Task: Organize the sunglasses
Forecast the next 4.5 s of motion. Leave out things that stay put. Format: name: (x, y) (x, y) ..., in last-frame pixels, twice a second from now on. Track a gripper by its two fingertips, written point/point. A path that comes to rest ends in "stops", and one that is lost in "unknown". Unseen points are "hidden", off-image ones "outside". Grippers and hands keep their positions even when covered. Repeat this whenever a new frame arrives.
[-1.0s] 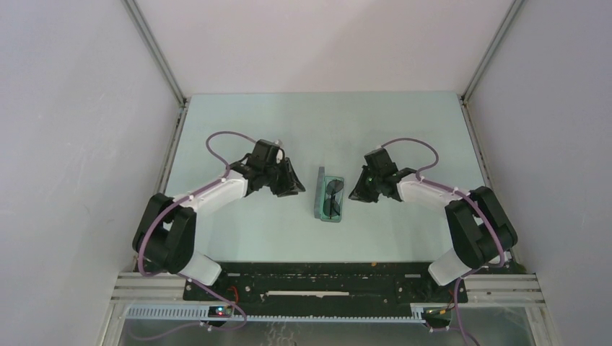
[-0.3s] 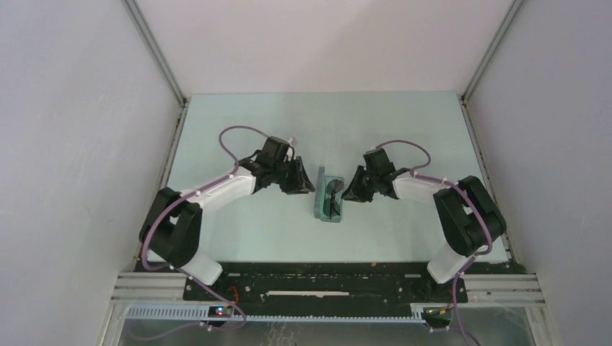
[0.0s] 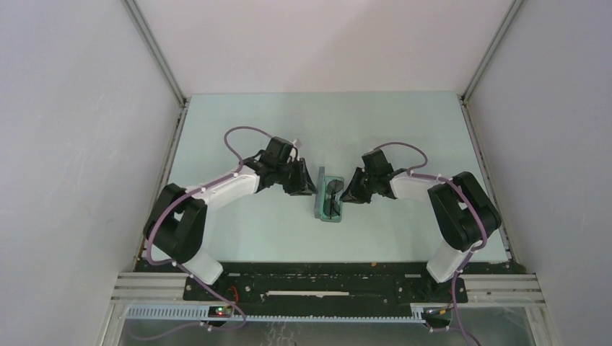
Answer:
grey glasses case: (329, 196) (330, 197) (330, 197) (334, 198) (346, 201) (353, 204) (359, 207) stops
robot's left gripper: (313, 193)/(317, 192) (321, 193)/(324, 192) (336, 204)/(338, 204) (331, 199)/(334, 198) (325, 196)/(330, 196) (324, 197)/(329, 196) (326, 199)/(334, 199) (317, 191)/(325, 190) (272, 169)/(280, 167) (260, 168)/(268, 167)
robot's right gripper: (341, 198)/(343, 199) (341, 199)/(341, 199) (340, 200)/(340, 200) (345, 199)/(346, 199) (354, 201)/(358, 203) (367, 201)/(367, 201) (373, 194)/(383, 202) (369, 203)/(389, 209) (389, 178)/(412, 186) (422, 170)/(445, 184)

